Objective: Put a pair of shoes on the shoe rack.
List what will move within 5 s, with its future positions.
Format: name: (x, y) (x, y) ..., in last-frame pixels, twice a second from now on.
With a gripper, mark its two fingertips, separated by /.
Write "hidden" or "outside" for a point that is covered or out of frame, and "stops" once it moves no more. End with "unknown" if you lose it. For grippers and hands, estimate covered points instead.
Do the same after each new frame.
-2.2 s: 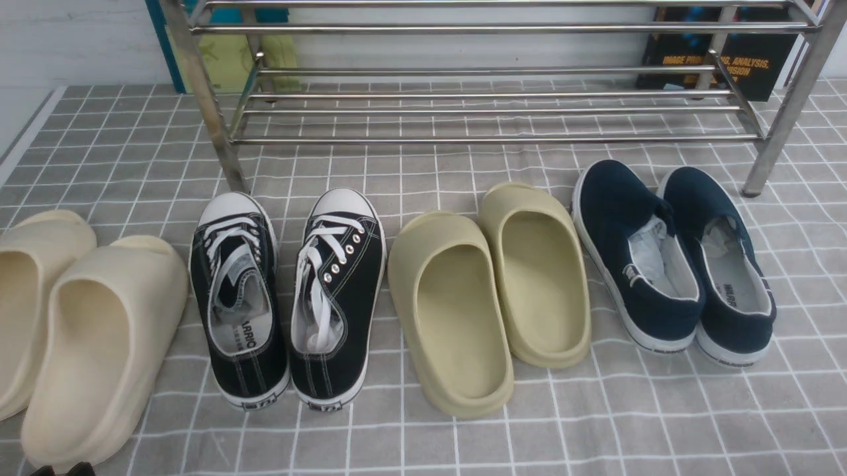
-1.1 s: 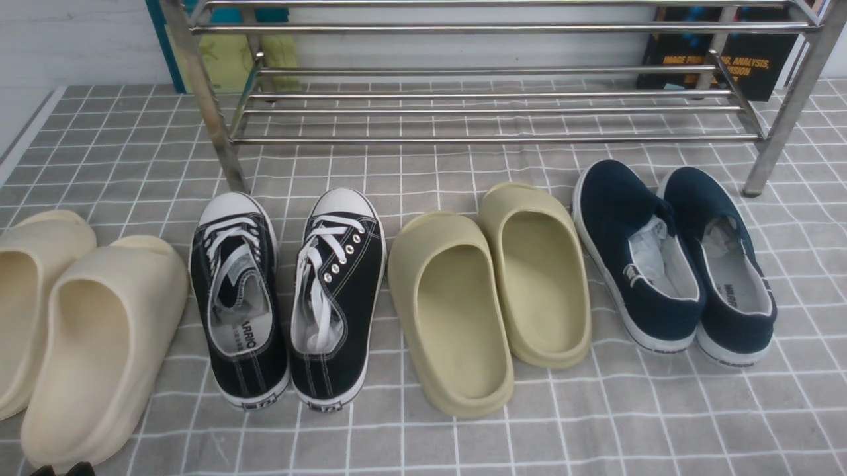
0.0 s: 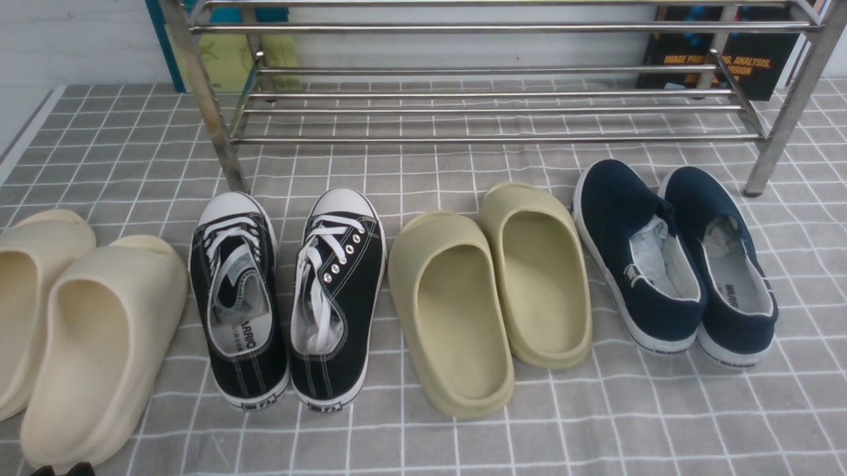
navy slip-on shoe: (638, 255) (638, 255) (638, 255) (641, 255) (650, 237) (623, 142) (593, 106) stops
navy slip-on shoe: (717, 264) (717, 264) (717, 264) (717, 264) (717, 264) (717, 264) (717, 264) (717, 264) (719, 249) (725, 173) (709, 116)
robot's right gripper: outside outside (709, 273)/(736, 264) (620, 289)/(646, 280) (643, 265)/(648, 263) (608, 159)/(612, 157) (570, 124)/(580, 121) (619, 53)/(682, 36) (683, 290)/(719, 281) (741, 244)/(744, 243) (690, 123)/(692, 123)

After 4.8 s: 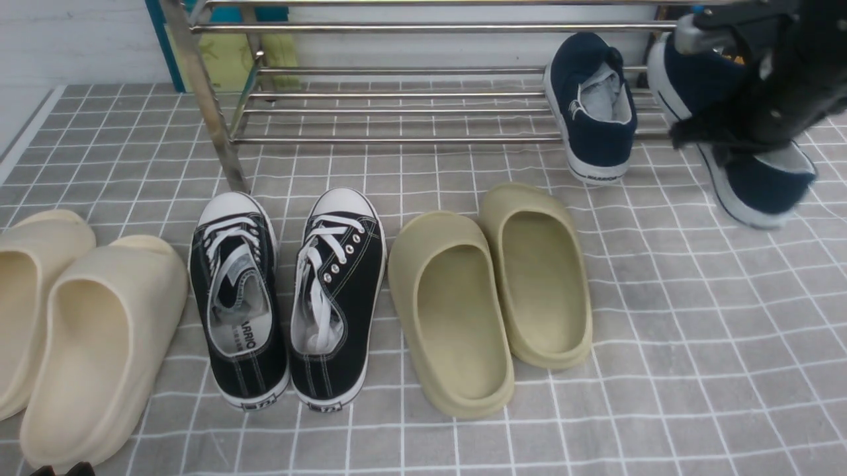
navy slip-on shoe: (729, 127) (678, 100) (678, 99) (684, 98) (690, 97) (685, 99) stops
robot's right gripper: (720, 155)/(723, 155) (663, 118)/(673, 116) (672, 52)/(725, 43) (664, 120)/(684, 116) (682, 99)/(688, 98) (661, 107)/(708, 100) outside outside outside outside outside

